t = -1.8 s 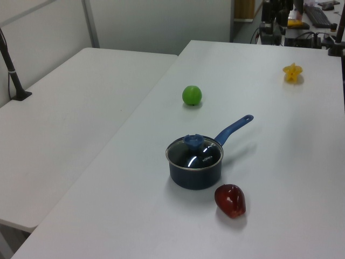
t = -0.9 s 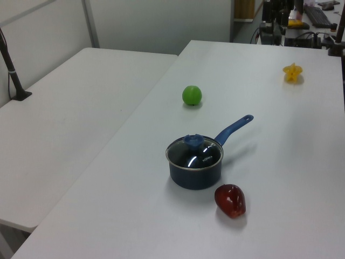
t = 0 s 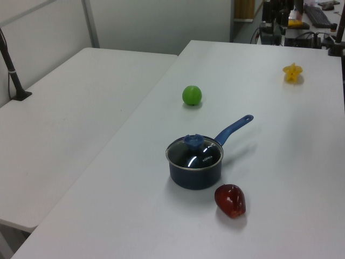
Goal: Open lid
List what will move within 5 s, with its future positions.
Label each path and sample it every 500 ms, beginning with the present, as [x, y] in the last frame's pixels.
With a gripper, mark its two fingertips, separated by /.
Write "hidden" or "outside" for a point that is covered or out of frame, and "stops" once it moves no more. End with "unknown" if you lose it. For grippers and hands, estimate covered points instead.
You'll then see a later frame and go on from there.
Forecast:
gripper: [284, 25]/[270, 33] [284, 25]/[270, 34] [284, 26]/[269, 34] [280, 26]/[266, 34] [266, 30]/[252, 36] [234, 42]/[219, 46] [208, 69]/[195, 76] [188, 96]/[177, 104] [190, 120]/[183, 134] [195, 127]/[191, 143] [197, 132]/[194, 148]

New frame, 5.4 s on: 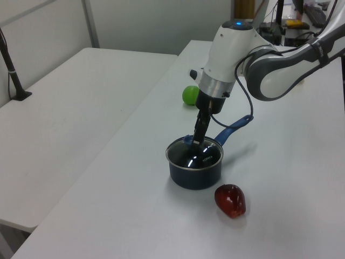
glass lid with blue knob: [194, 152] [195, 152] [195, 151] [194, 138] [205, 113] [228, 95] [241, 95] [239, 107] [234, 114] stops
gripper: [197, 133]/[194, 148] [196, 135]/[193, 147] [195, 135]/[193, 146] [194, 125]/[191, 135] [206, 93]/[201, 101] [232, 80]/[226, 86] [247, 79]/[239, 85] [244, 97]/[236, 103] [237, 104]/[230, 109] [235, 100]/[225, 108] [248, 80]/[236, 88]

